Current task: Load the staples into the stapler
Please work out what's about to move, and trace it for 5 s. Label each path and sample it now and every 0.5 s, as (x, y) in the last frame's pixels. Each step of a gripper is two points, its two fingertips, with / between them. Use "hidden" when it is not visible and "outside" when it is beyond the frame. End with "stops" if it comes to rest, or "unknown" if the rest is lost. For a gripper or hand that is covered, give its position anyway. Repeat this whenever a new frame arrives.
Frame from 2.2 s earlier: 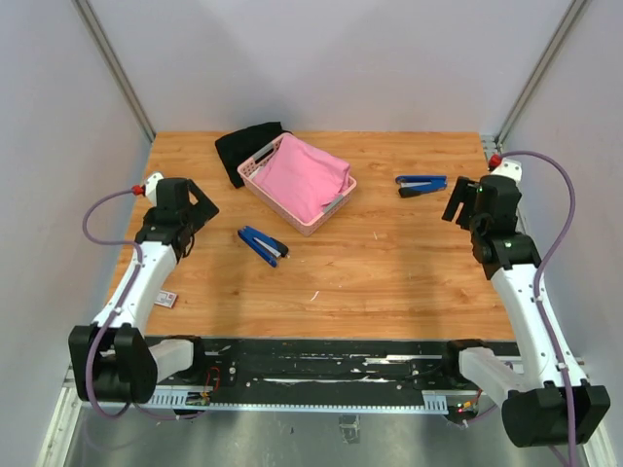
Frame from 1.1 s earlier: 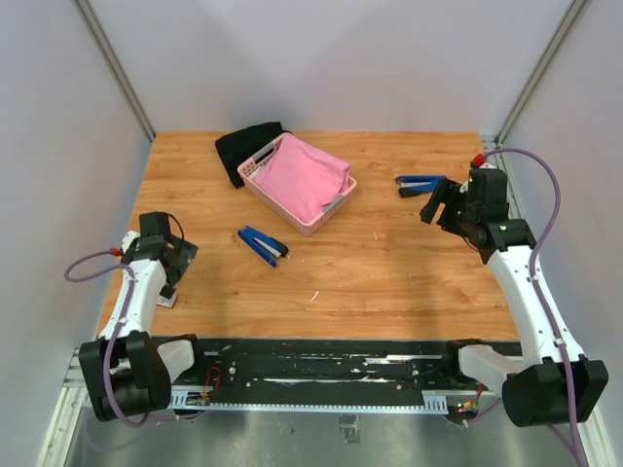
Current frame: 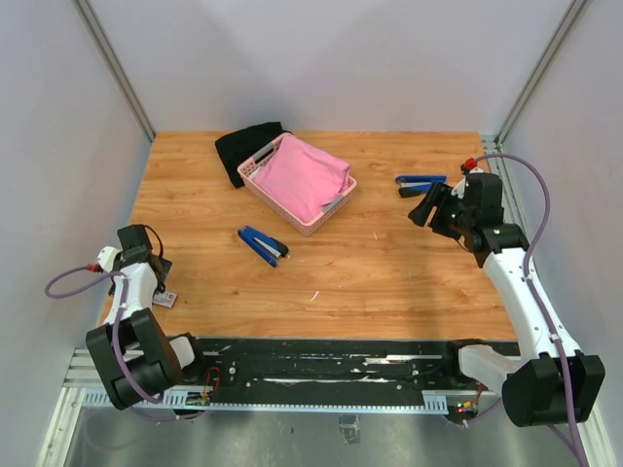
white staple box: (164, 299) (163, 301) (162, 300) (163, 284) hidden hidden hidden (303, 261) (301, 261) (305, 265) (320, 269)
robot's left gripper: (146, 303)/(159, 276) (149, 305)/(160, 282) (153, 303)/(158, 292) (158, 272)/(160, 268) (269, 232)/(273, 232) (302, 242)/(306, 245) (310, 246)/(327, 262) (296, 246)/(321, 259) (296, 250)/(320, 263) (310, 253)/(322, 262) (325, 243)/(345, 260)
robot's right gripper: (410, 215)/(431, 222) (410, 217)/(431, 224) (410, 219)/(426, 225) (411, 219)/(426, 225) (415, 218)/(431, 224) (417, 228)/(433, 234) (412, 229)/(435, 237) (399, 240)/(424, 248) (390, 231)/(415, 237) (389, 229)/(409, 233) (383, 236)/(403, 240)

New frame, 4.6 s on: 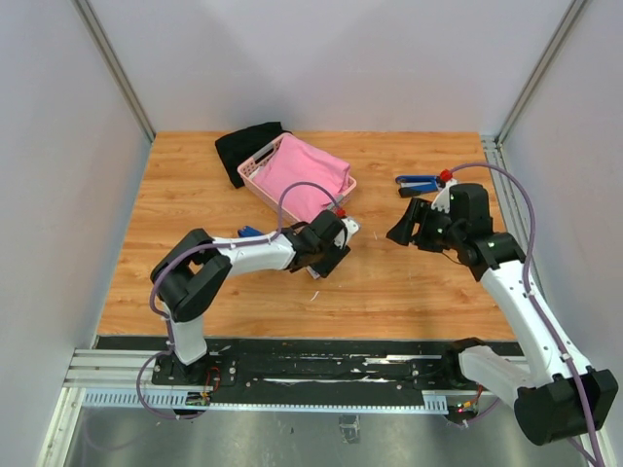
white staple box: (313, 269) (322, 270) (327, 270) (329, 270) (331, 270) (333, 266) stops
robot's left gripper: (320, 258)/(331, 268) (313, 234)/(337, 247) (298, 257)/(313, 252) (307, 279)/(321, 272) (318, 278)/(331, 272) (314, 267)/(324, 264) (314, 271)/(321, 269) (320, 269)/(322, 268) stops
robot's right gripper: (388, 234)/(408, 238) (380, 237)/(398, 240) (353, 239)/(364, 240) (339, 251)/(348, 251) (336, 260)/(344, 259) (343, 254)/(352, 253) (344, 255)/(353, 254) (344, 259)/(352, 258) (345, 260)/(351, 260) (347, 266)/(351, 266) (346, 266)/(347, 266)

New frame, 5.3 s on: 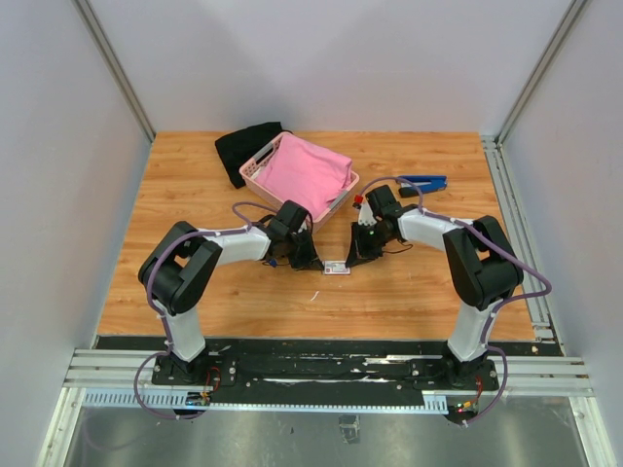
white staple box: (337, 268) (338, 266) (343, 265) (363, 260) (378, 257) stops
inner tray of staples: hidden (335, 266) (330, 264) (323, 264) stops
blue stapler: (263, 245) (263, 245) (263, 245) (263, 245) (263, 245) (263, 245) (263, 245) (263, 245) (264, 243) (270, 229) (282, 204)
robot's left gripper: (321, 267)/(321, 267) (320, 265)/(320, 265) (316, 263)/(316, 263) (310, 265)/(310, 265) (289, 267)/(311, 259) (263, 263)/(288, 250) (265, 265)/(278, 258) (265, 266)/(274, 261) (265, 262)/(266, 261) (271, 251)/(272, 250) (292, 229)/(293, 228)
robot's right gripper: (348, 265)/(348, 265) (349, 264)/(350, 264) (354, 262)/(354, 262) (364, 261)/(365, 261) (388, 255)/(396, 256) (398, 241)/(409, 242) (398, 234)/(404, 235) (397, 234)/(402, 235) (396, 234)/(402, 235) (373, 210)/(383, 211) (323, 210)/(338, 208)

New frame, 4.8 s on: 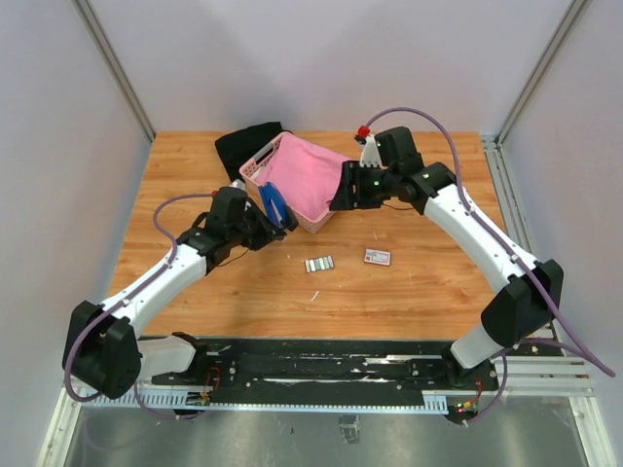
blue stapler: (276, 207) (293, 198) (299, 198) (301, 198) (312, 199) (325, 215) (338, 238) (341, 232) (343, 223) (343, 207) (340, 189)
robot's left gripper: (283, 233)/(284, 233) (305, 223)/(306, 222) (309, 224)/(310, 223) (310, 223)/(311, 223) (311, 230)/(312, 230) (311, 252)/(312, 252) (309, 284)/(310, 284) (313, 294)/(314, 295) (323, 282)/(324, 282) (335, 246)/(336, 246) (338, 236)/(339, 236)
robot's right gripper: (331, 207)/(345, 206) (314, 217)/(330, 214) (311, 218)/(322, 216) (310, 217)/(318, 215) (331, 210)/(339, 210) (358, 211)/(366, 212) (376, 204)/(383, 206) (373, 204)/(381, 207) (390, 184)/(407, 193) (378, 178)/(394, 188) (342, 179)/(362, 188)

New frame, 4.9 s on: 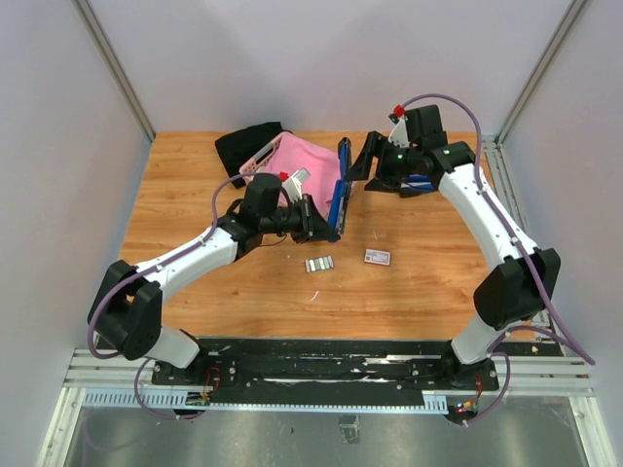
blue stapler: (341, 189) (338, 188) (339, 189) (351, 190) (385, 212) (402, 237) (404, 248) stops
robot's left gripper: (338, 236)/(339, 236) (338, 235)/(339, 235) (338, 236)/(339, 235) (334, 235)/(344, 232) (290, 213)/(311, 207) (283, 215)/(305, 207) (280, 220)/(302, 211) (280, 221)/(301, 212) (280, 222)/(302, 213) (276, 219)/(300, 209) (262, 207)/(288, 199)
robot's right gripper: (345, 179)/(364, 188) (330, 188)/(343, 192) (327, 190)/(341, 194) (329, 190)/(339, 193) (381, 212)/(392, 211) (393, 244)/(403, 241) (396, 253)/(407, 250) (397, 257)/(408, 254) (397, 256)/(409, 254) (397, 253)/(413, 250) (420, 192)/(439, 195)

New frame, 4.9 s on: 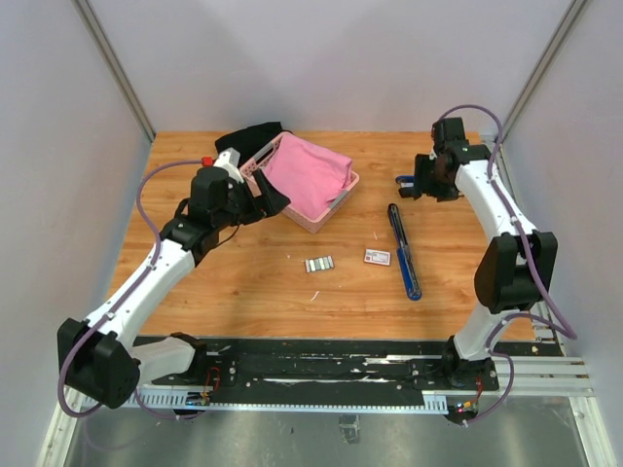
blue stapler: (421, 185) (421, 185) (421, 185) (423, 188) (428, 195) (431, 198) (433, 199) (418, 213) (409, 227) stops
robot's left gripper: (263, 207)/(288, 199) (265, 191)/(292, 186) (269, 185)/(297, 181) (266, 181)/(293, 176) (268, 184)/(295, 180) (267, 190)/(294, 184) (271, 190)/(297, 183) (299, 205)/(323, 196) (330, 224)/(352, 214) (327, 219)/(349, 209) (320, 219)/(342, 210)
robot's right gripper: (417, 199)/(438, 200) (414, 189)/(430, 197) (411, 185)/(425, 198) (409, 183)/(421, 196) (421, 201)/(433, 209) (426, 205)/(437, 211) (428, 208)/(439, 213) (416, 216)/(427, 220) (395, 230)/(396, 230) (396, 212)/(418, 216) (403, 221)/(427, 222)

